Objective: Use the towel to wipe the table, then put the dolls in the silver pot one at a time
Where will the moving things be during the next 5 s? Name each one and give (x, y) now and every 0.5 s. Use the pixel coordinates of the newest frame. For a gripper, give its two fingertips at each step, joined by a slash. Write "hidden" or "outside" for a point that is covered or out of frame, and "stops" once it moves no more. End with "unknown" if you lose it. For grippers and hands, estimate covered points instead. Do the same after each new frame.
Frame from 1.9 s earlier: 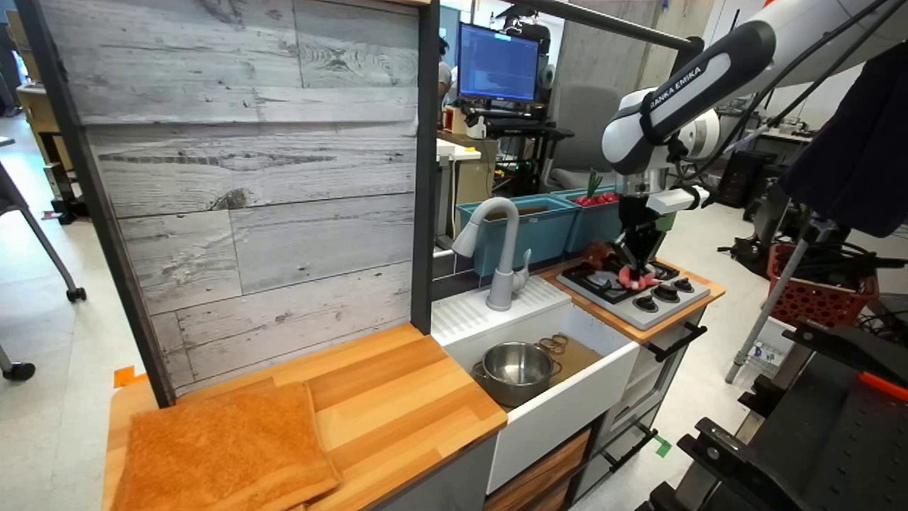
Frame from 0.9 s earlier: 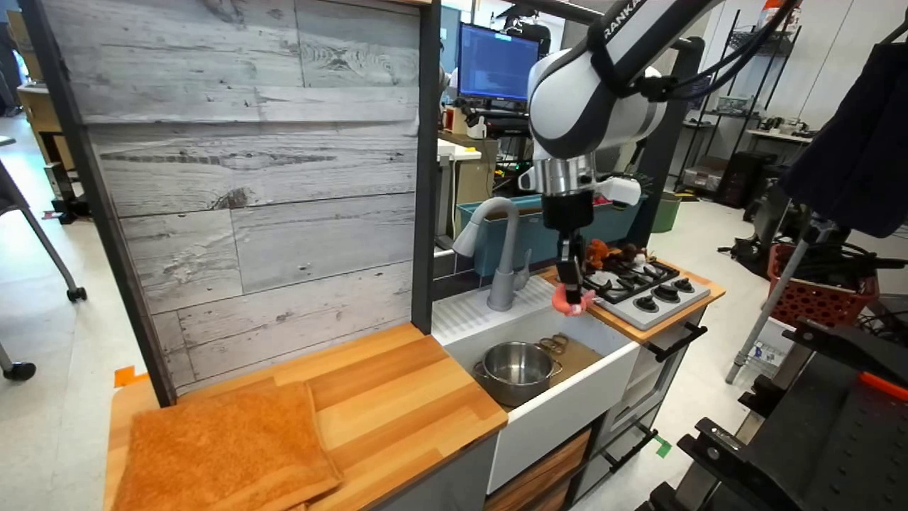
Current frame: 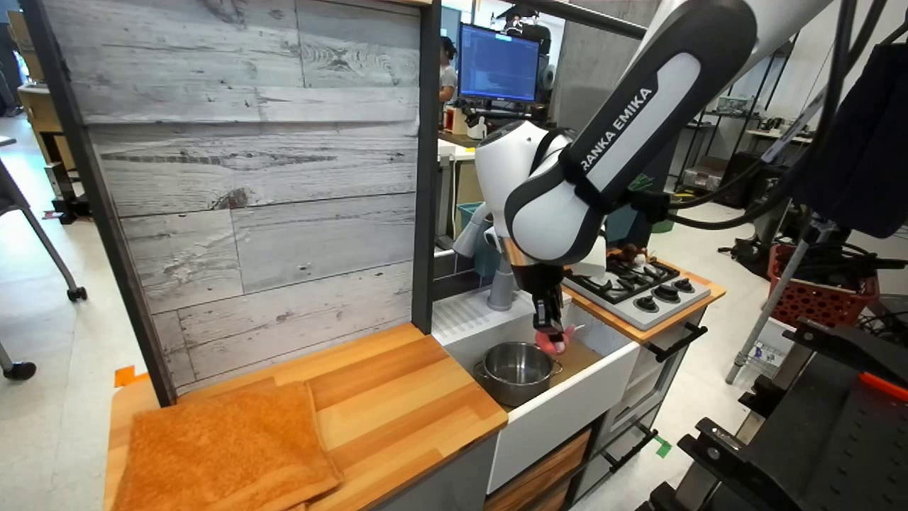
pink plush doll: (553, 339) (533, 331) (521, 344) (514, 370) stops
gripper: (558, 335)/(558, 338) (537, 326)/(537, 328) (537, 323)/(538, 332) (554, 311)/(554, 335) (639, 230)/(632, 258) (736, 181)/(723, 202) (680, 201)/(664, 224) (651, 202)/(627, 215) (642, 204)/(616, 213) (637, 215)/(610, 226) (633, 229)/(604, 239)

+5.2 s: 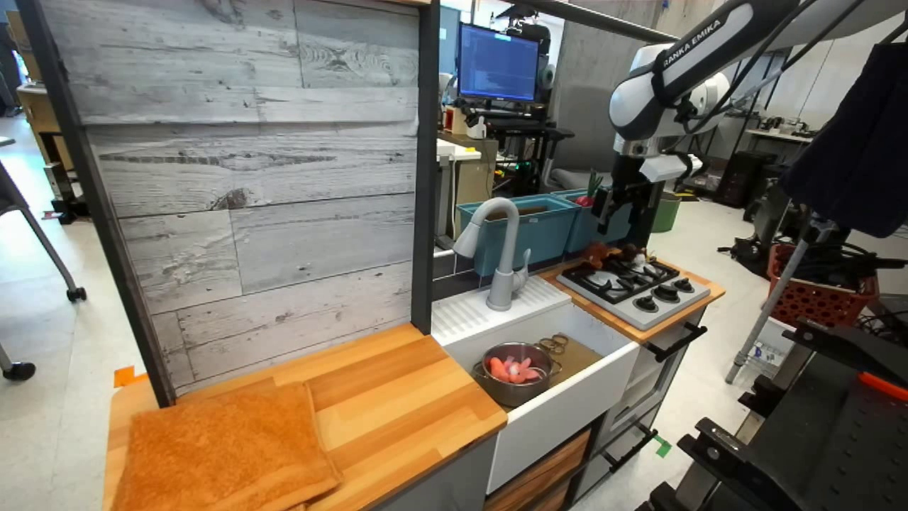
orange plush doll: (603, 254) (603, 254) (603, 254) (603, 254) (601, 254) (578, 264) (551, 281) (559, 302) (575, 342) (548, 347) (514, 350)
gripper: (633, 225)/(604, 234) (629, 229)/(601, 238) (613, 254)/(586, 262) (600, 251)/(591, 253) (599, 248)/(598, 249) (567, 262)/(566, 263) (543, 288)/(542, 289) (558, 311)/(558, 312) (597, 349)/(597, 350) (578, 347)/(578, 349) (516, 336)/(516, 337)

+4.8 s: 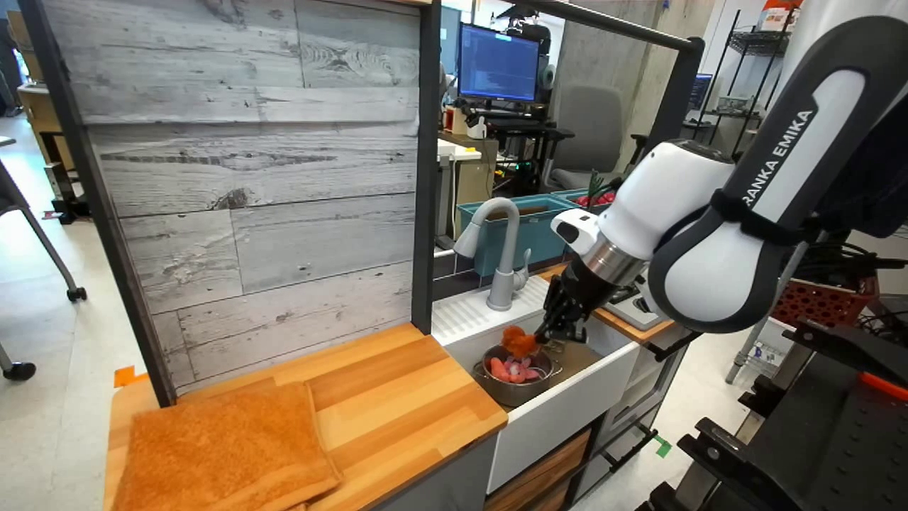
orange plush doll: (522, 342) (502, 361) (505, 368) stops
gripper: (540, 339)/(540, 341) (503, 325)/(505, 338) (506, 322)/(508, 338) (568, 261)/(572, 293) (621, 218)/(619, 239) (629, 219)/(623, 240) (660, 224)/(643, 237) (647, 233)/(628, 241) (659, 233)/(635, 244) (657, 247)/(631, 257) (639, 251)/(628, 255)

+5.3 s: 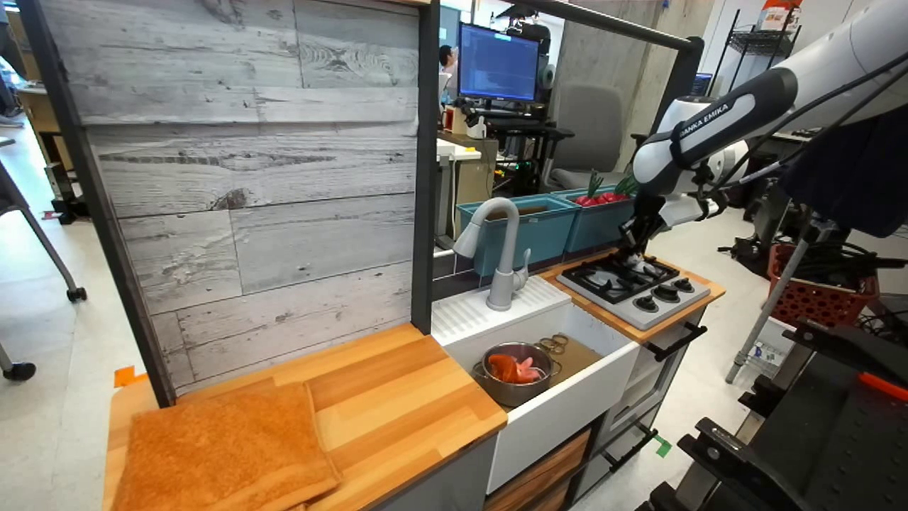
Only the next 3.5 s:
brown and white plush doll: (631, 257) (613, 254) (575, 258) (562, 291) (546, 306) (527, 310) (509, 315) (500, 340)
gripper: (634, 253)/(631, 254) (614, 251)/(613, 252) (580, 253)/(579, 253) (562, 283)/(562, 284) (570, 349)/(570, 350) (532, 378)/(532, 379) (519, 318)/(519, 319) (527, 310)/(520, 319)

